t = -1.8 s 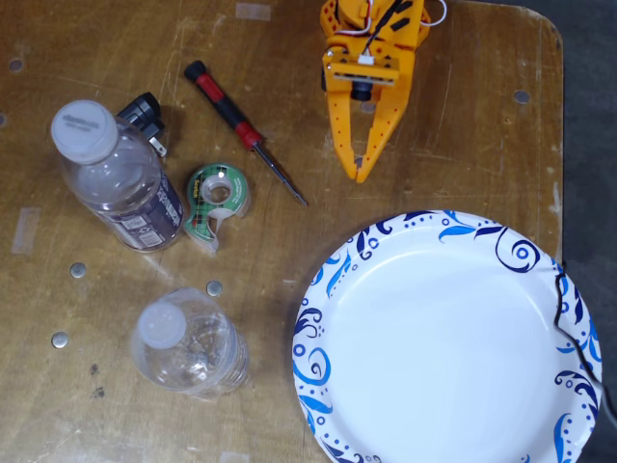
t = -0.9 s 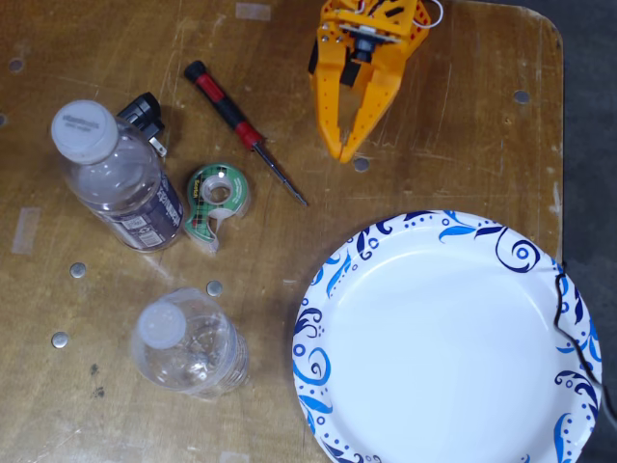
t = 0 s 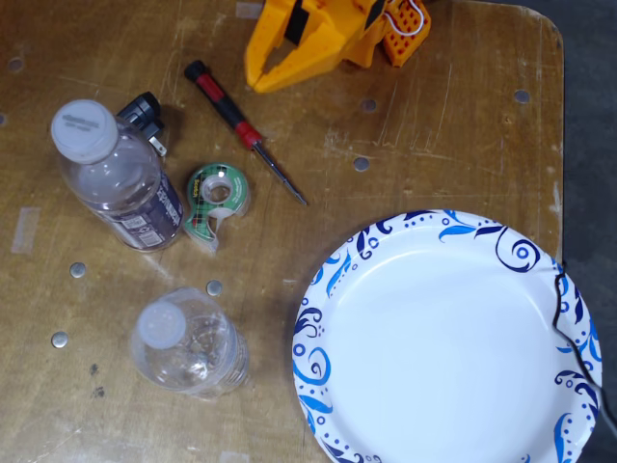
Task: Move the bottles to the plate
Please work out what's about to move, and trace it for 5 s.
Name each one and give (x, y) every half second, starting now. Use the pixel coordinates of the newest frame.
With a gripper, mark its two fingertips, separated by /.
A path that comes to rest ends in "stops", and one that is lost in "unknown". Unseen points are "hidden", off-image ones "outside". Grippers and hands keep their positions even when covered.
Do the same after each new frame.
clear plastic water bottle: (191, 343) (191, 343) (191, 343) (191, 343) (191, 343) (191, 343) (191, 343) (189, 343) (185, 343) (174, 340) (157, 314)
gripper: (256, 84)/(255, 84) (286, 96)/(230, 86) (289, 200)/(214, 188) (232, 294)/(154, 275) (217, 336)/(138, 314) (205, 368)/(127, 344) (180, 380)/(105, 354) (155, 376)/(109, 357) (143, 370)/(119, 359) (128, 360)/(112, 353) (122, 306)/(105, 300)

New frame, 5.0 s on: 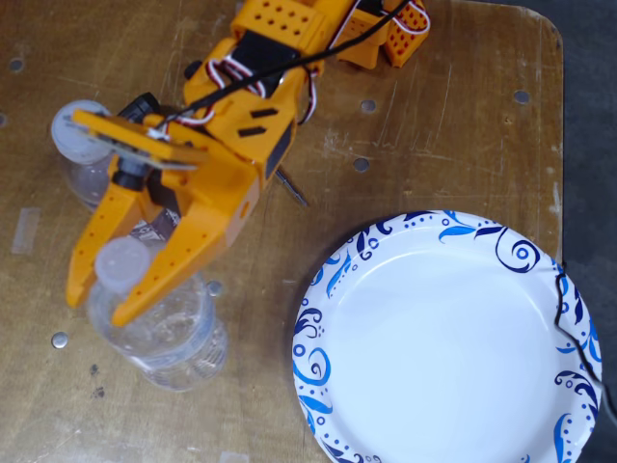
clear plastic water bottle: (157, 314) (323, 282) (454, 258) (517, 249) (534, 251) (521, 260) (513, 267) (518, 270) stops
gripper: (122, 306)/(105, 300) (373, 283)/(349, 283) (522, 256)/(499, 261) (607, 248)/(587, 256) (609, 260)/(589, 269) (587, 273)/(567, 281) (583, 276)/(553, 287) (583, 277)/(528, 298) outside/(545, 297) (570, 193)/(477, 236) (282, 115)/(205, 114)

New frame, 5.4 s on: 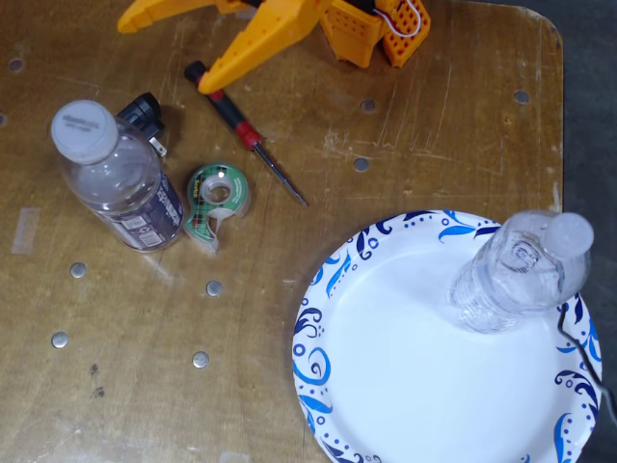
bottle with purple label: (119, 177) (119, 177) (119, 177) (119, 177) (119, 177) (119, 177) (116, 179) (111, 180) (137, 208) (337, 264) (414, 255)
gripper: (198, 83)/(146, 65) (178, 108)/(128, 82) (142, 144)/(99, 115) (109, 159)/(72, 127) (93, 165)/(56, 132) (81, 169)/(46, 136) (76, 180)/(50, 155) (62, 166)/(45, 147) (72, 169)/(42, 153) (398, 262)/(344, 265) (455, 262)/(405, 270)

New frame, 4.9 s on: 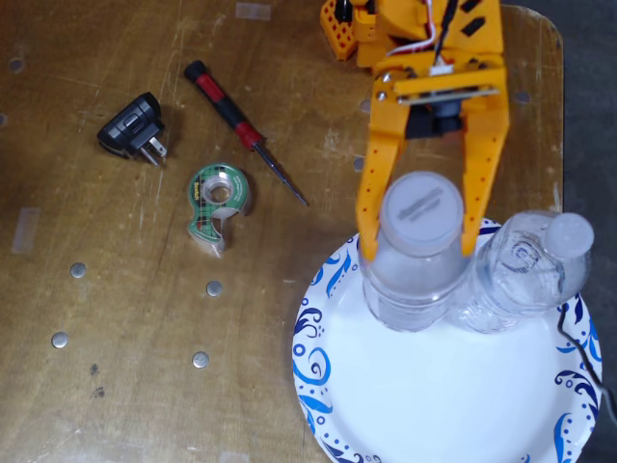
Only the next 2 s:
bottle with purple label: (415, 253) (406, 264) (397, 273) (393, 276) (394, 283)
gripper: (459, 251)/(408, 259) (444, 276)/(397, 282) (435, 280)/(391, 285) (429, 280)/(386, 285) (430, 291)/(382, 296)

